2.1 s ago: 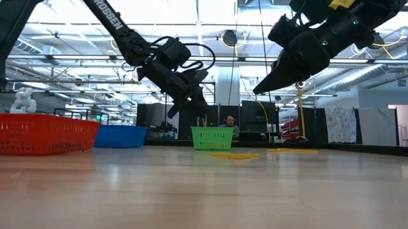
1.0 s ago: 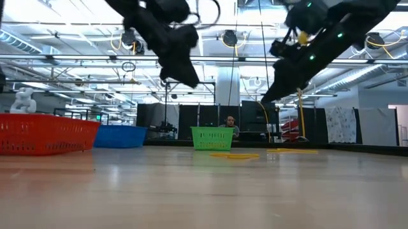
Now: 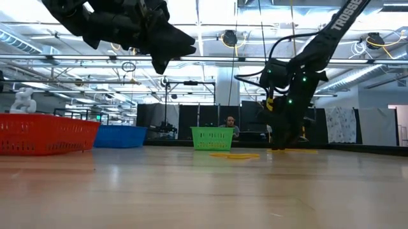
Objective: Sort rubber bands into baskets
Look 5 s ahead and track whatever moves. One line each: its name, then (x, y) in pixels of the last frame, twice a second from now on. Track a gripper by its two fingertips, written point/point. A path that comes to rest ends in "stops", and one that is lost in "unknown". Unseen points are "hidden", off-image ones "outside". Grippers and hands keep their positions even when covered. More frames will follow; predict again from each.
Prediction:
yellow rubber band: (292, 151) (283, 138) (256, 99) (252, 74) (249, 81) (243, 83) (238, 83) (238, 80) (229, 83) (214, 104) (212, 120)
robot's left gripper: (195, 49)/(194, 41) (199, 46)/(196, 39) (213, 66)/(212, 60) (223, 62)/(221, 53) (237, 48)/(235, 26) (238, 61)/(239, 41) (237, 64)/(238, 51) (238, 57)/(238, 56) (234, 68)/(234, 67) (206, 97)/(207, 96) (211, 116)/(211, 116)
robot's right gripper: (278, 157)/(284, 156) (272, 136)/(272, 136) (251, 78)/(251, 78) (246, 51)/(246, 51) (244, 52)/(244, 52) (239, 59)/(239, 59) (236, 54)/(236, 54) (236, 54)/(236, 54) (244, 60)/(243, 66) (255, 85)/(255, 88) (251, 86)/(252, 89)

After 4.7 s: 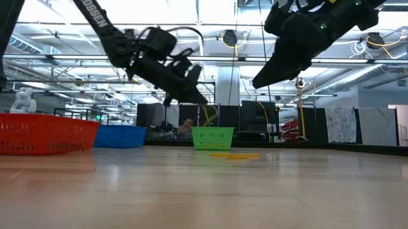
yellow rubber band: (209, 115) (214, 124) (214, 144) (214, 144) (214, 144) hidden hidden (214, 144) stops
yellow rubber band: (235, 155) (235, 155) (235, 155) (235, 155) (235, 155) (234, 155) (231, 131) (224, 102) (209, 119) (211, 132) (211, 142)
robot's left gripper: (207, 102)/(207, 102) (212, 116)/(214, 115) (200, 123)/(207, 121) (231, 108)/(229, 104) (244, 156)/(241, 157) (230, 167)/(230, 167) (219, 111)/(219, 111) (214, 90)/(214, 90) (217, 109)/(217, 109) (215, 118)/(216, 117) (210, 109)/(213, 107)

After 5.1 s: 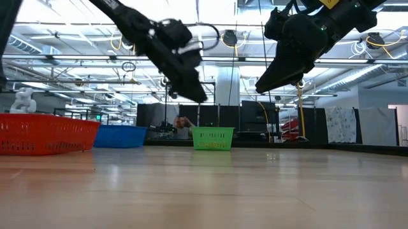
robot's left gripper: (204, 104)/(208, 101) (179, 42)/(180, 37) (144, 64)/(144, 59) (125, 81)/(125, 77) (120, 70)/(120, 65) (118, 80)/(118, 75) (115, 91)/(115, 87) stops
robot's right gripper: (256, 89)/(256, 93) (250, 82)/(251, 86) (237, 66)/(238, 71) (264, 58)/(265, 63) (290, 68)/(290, 68) (300, 97)/(300, 97) (307, 115)/(307, 115) stops

